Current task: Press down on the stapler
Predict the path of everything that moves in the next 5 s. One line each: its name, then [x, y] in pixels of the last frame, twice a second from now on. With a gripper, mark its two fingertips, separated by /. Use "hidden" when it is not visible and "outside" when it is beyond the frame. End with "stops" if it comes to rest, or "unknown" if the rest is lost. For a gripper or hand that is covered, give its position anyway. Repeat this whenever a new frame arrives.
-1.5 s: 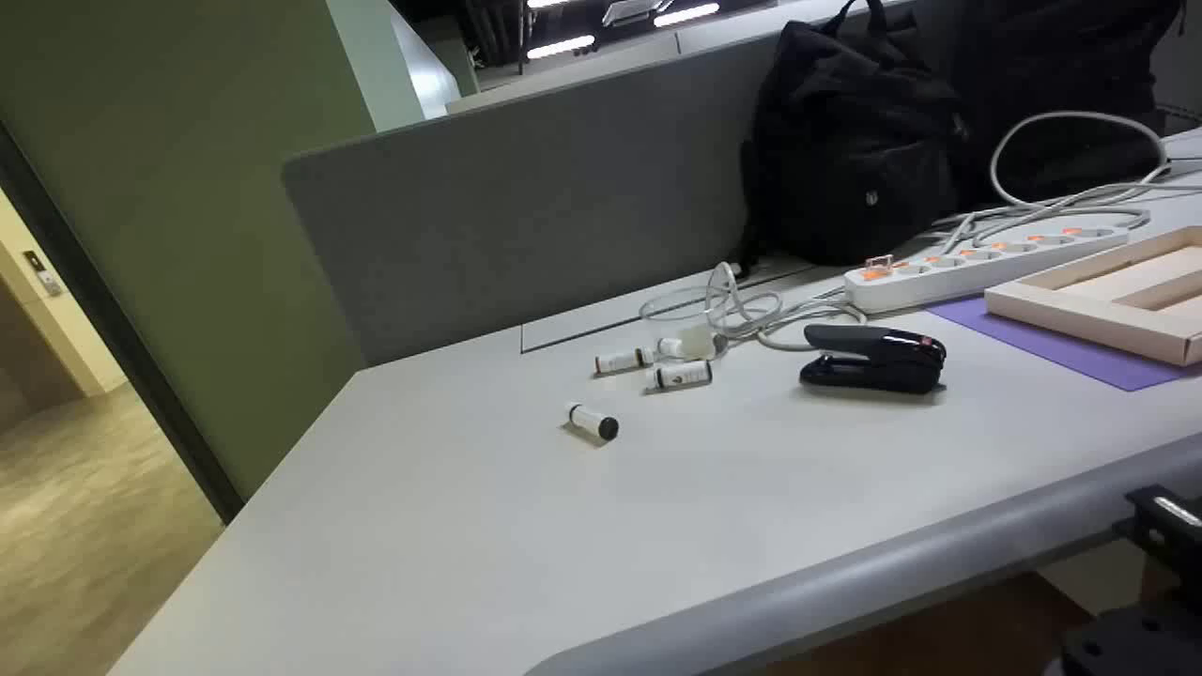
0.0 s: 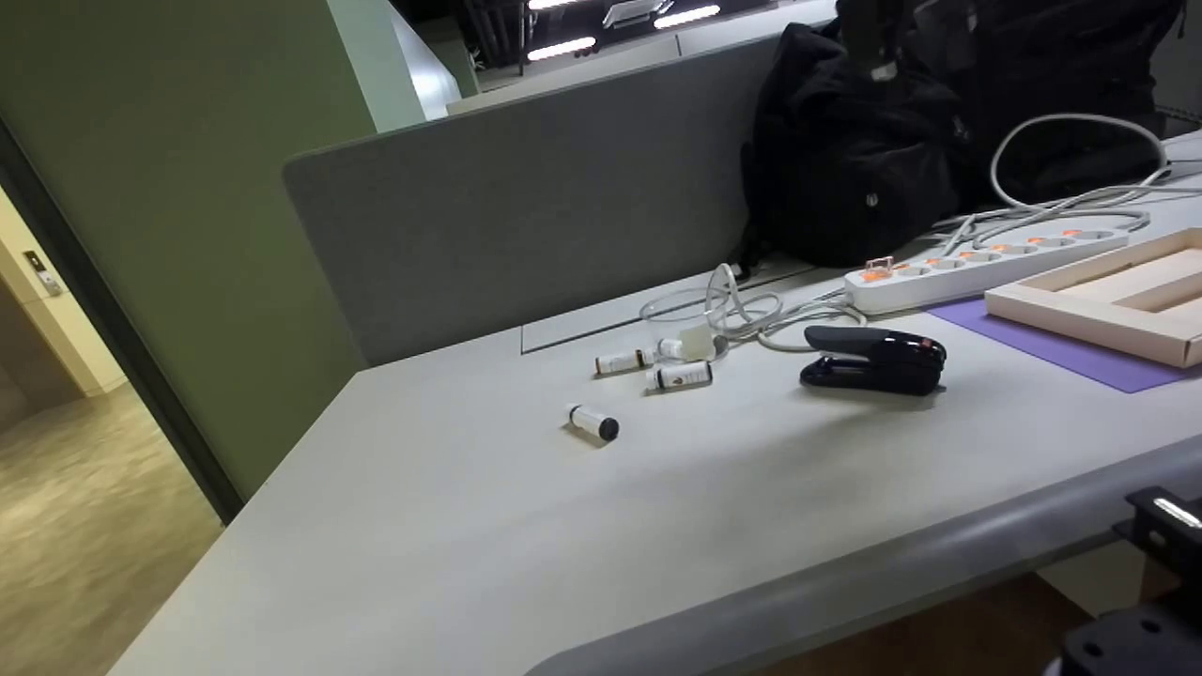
black stapler: [873, 359] [873, 359] [873, 359] [873, 359] [873, 359] [873, 359] [873, 359] [871, 366] [868, 375] stops
robot gripper: [894, 101]/[909, 90] [820, 251]/[840, 235] [819, 267]/[834, 255] [820, 268]/[834, 257] [832, 293]/[841, 285] [834, 304]/[843, 297] [836, 316]/[845, 308] [839, 326]/[848, 318] [842, 335]/[852, 328] [844, 343]/[854, 334] [831, 341]/[840, 331]

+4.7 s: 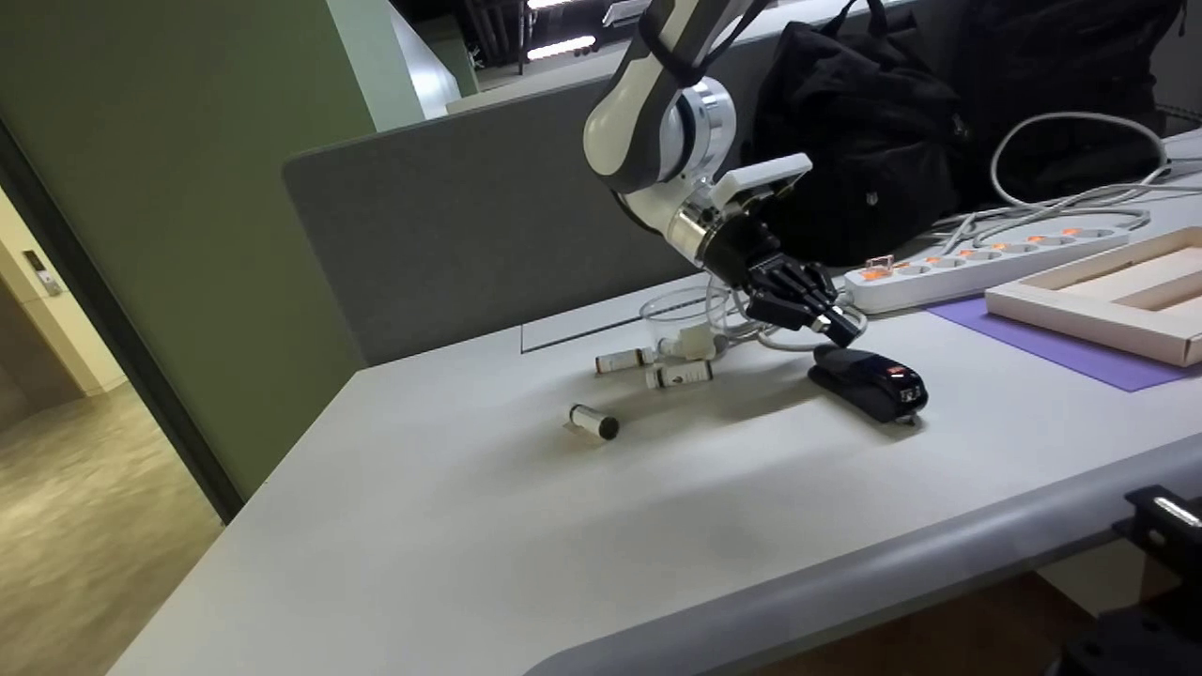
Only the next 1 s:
black stapler: [870, 383] [851, 383] [823, 383]
robot gripper: [845, 346]/[855, 336] [793, 318]/[803, 308] [712, 269]/[723, 259]

